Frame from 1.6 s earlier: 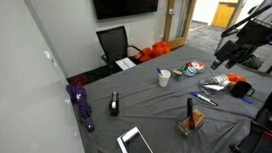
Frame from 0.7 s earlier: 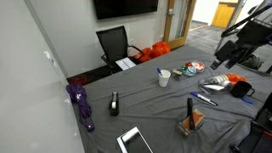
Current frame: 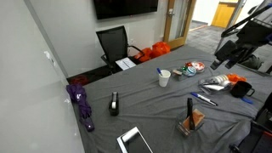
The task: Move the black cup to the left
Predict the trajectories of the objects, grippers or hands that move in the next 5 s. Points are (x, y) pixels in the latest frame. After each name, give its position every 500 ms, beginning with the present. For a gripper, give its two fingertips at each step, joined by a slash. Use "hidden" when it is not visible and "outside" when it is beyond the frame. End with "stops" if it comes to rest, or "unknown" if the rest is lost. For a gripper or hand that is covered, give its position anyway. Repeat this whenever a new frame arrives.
gripper: (226, 66)/(213, 67) (226, 66)/(213, 67) (228, 62)/(217, 64) (241, 58)/(236, 63) (250, 57)/(253, 65) (251, 57)/(255, 65) (253, 58)/(256, 66) (256, 64)/(259, 71) (256, 69)/(258, 76) (258, 74)/(260, 82) (260, 77)/(263, 85)

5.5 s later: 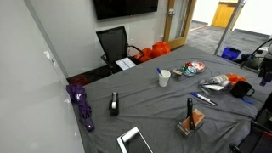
gripper: (260, 77)/(262, 85) (259, 80)/(262, 87) (256, 83)/(258, 91) (252, 87)/(254, 96) (250, 90)/(252, 98) (249, 88)/(251, 96) (247, 89)/(249, 97) (247, 94)/(247, 98) (246, 95)/(247, 97) (247, 93)/(247, 95) (242, 94)/(243, 95)

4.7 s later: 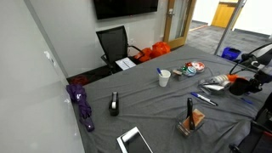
black cup with handle: (240, 86) (234, 87) (234, 88) (232, 88) (219, 89) (208, 90) (201, 91) (194, 91) (188, 91) (183, 89) (183, 90)
gripper: (246, 93)/(247, 95) (239, 94)/(240, 95) (239, 95)/(240, 96) (238, 96)/(238, 97) (227, 96)/(227, 97) (211, 100)/(210, 101) (205, 104)/(204, 105) (199, 101)/(198, 103) (192, 97)/(191, 99) (188, 97)/(187, 98) (189, 97)/(188, 98)

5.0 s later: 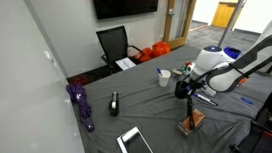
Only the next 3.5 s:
black cup with handle: (183, 90) (182, 93) (176, 94) (170, 94) (166, 94) stops
gripper: (189, 97)/(188, 98) (189, 99)/(188, 101) (183, 101)/(182, 102) (175, 102)/(174, 104) (172, 102)/(170, 103) (172, 100)/(171, 102) (177, 93)/(173, 100) (179, 91)/(176, 100)

